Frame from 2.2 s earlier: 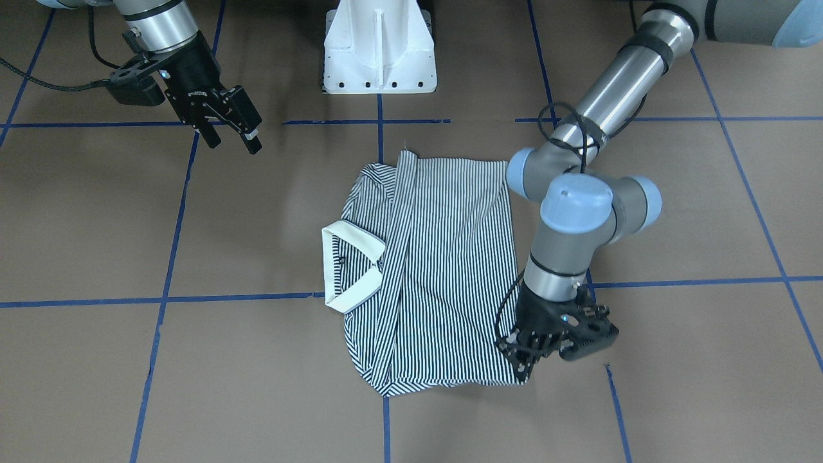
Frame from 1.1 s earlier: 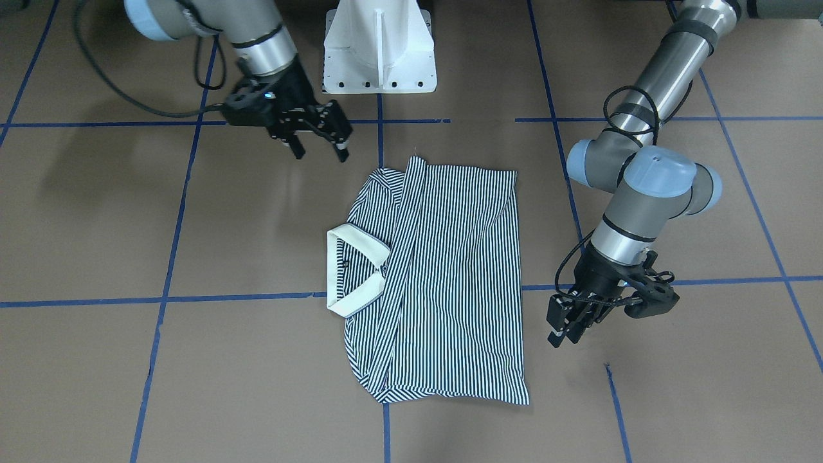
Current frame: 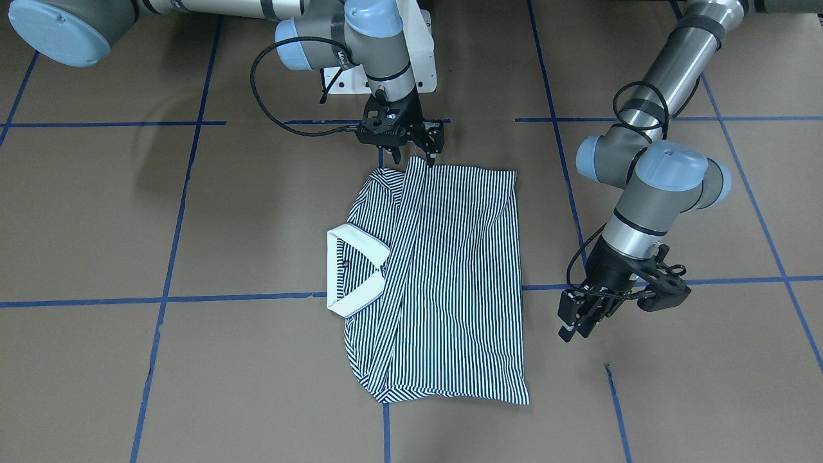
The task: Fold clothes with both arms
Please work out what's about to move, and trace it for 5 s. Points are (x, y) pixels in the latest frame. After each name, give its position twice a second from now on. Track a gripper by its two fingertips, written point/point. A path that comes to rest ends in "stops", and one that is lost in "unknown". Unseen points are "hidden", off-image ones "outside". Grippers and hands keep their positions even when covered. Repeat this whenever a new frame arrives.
robot's right gripper: (431, 165)/(401, 162) (428, 167)/(400, 164) (422, 164)/(406, 162) (423, 163)/(403, 161) (413, 163)/(413, 163) (415, 165)/(415, 165) (421, 168)/(402, 166) (421, 168)/(402, 166) (417, 167)/(405, 165) (412, 166)/(412, 166) (411, 170)/(411, 170)

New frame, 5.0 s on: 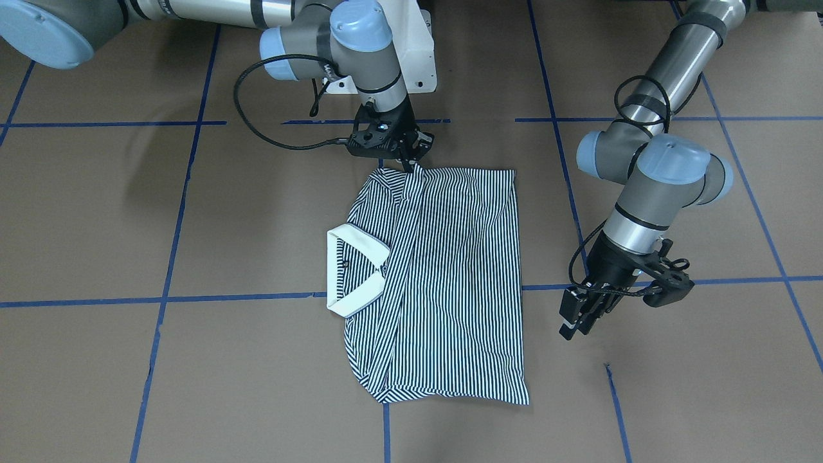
robot's left gripper: (580, 332)/(564, 337) (579, 332)/(564, 337) (579, 331)/(563, 336) (579, 331)/(564, 337) (579, 322)/(564, 327) (578, 320)/(563, 325) (578, 320)/(563, 325) (578, 320)/(563, 325) (578, 320)/(564, 326) (573, 317)/(560, 322) (571, 315)/(558, 320)
robot's right gripper: (411, 170)/(410, 170) (378, 173)/(377, 173) (365, 172)/(362, 172) (376, 181)/(353, 179) (384, 183)/(362, 180) (386, 177)/(366, 172) (390, 184)/(371, 177) (398, 188)/(378, 179) (398, 188)/(376, 177) (390, 187)/(370, 172) (389, 186)/(371, 170)

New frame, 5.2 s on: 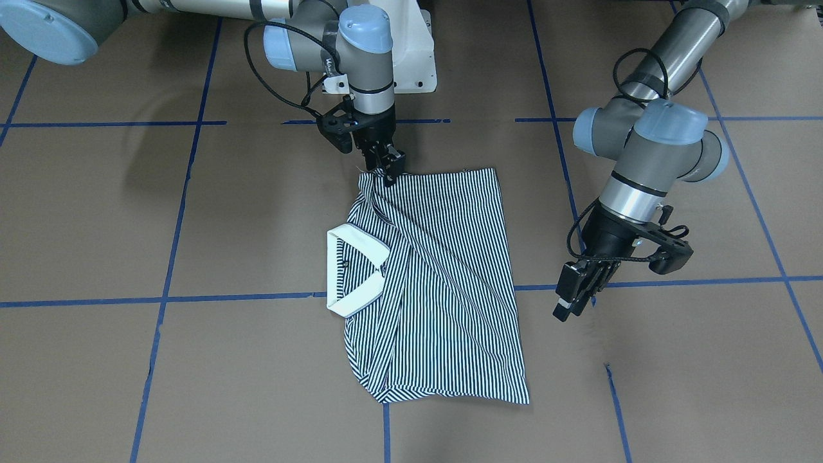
striped polo shirt with white collar: (430, 286) (430, 286) (428, 284) (425, 282) (420, 273) (413, 259) (411, 257) (411, 256) (411, 257) (413, 266) (416, 279)
robot's left gripper: (573, 314)/(559, 319) (579, 308)/(565, 313) (579, 307)/(566, 311) (576, 304)/(563, 309) (535, 275)/(522, 279) (510, 202)/(498, 204) (477, 155)/(464, 161) (458, 139)/(444, 146) (455, 142)/(444, 147) (457, 161)/(457, 161) (481, 204)/(480, 204)
robot's right gripper: (390, 186)/(372, 170) (390, 188)/(373, 173) (386, 187)/(379, 180) (382, 182)/(381, 182) (357, 164)/(357, 164) (353, 156)/(353, 156) (354, 152)/(354, 152) (356, 151)/(355, 151) (355, 152)/(354, 151) (355, 154)/(355, 154) (352, 193)/(351, 193)

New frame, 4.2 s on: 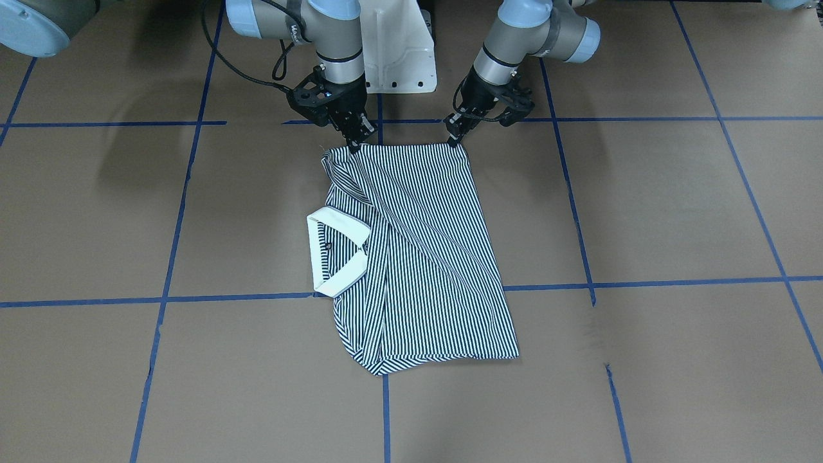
striped polo shirt with white collar: (411, 257) (414, 270) (416, 283) (419, 294) (427, 305) (433, 315) stops
robot's left gripper: (453, 146)/(449, 148) (460, 173)/(460, 173) (493, 218)/(492, 218) (501, 244)/(501, 244) (515, 300)/(514, 300) (544, 362)/(536, 365) (554, 350)/(513, 363) (525, 322)/(483, 329) (606, 296)/(557, 289) (822, 285)/(758, 267) outside
robot's right gripper: (355, 152)/(354, 151) (352, 164)/(351, 163) (361, 209)/(360, 209) (371, 255)/(371, 255) (370, 304)/(369, 303) (364, 358)/(351, 351) (373, 374)/(327, 348) (348, 356)/(300, 336) (258, 327)/(209, 316) (40, 323)/outside outside

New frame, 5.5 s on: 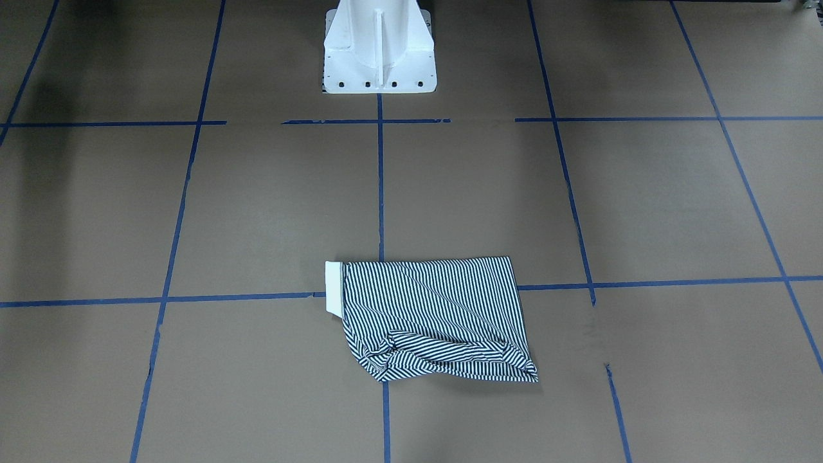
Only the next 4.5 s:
robot's left gripper: outside outside outside outside outside outside outside outside outside outside/(822, 136)

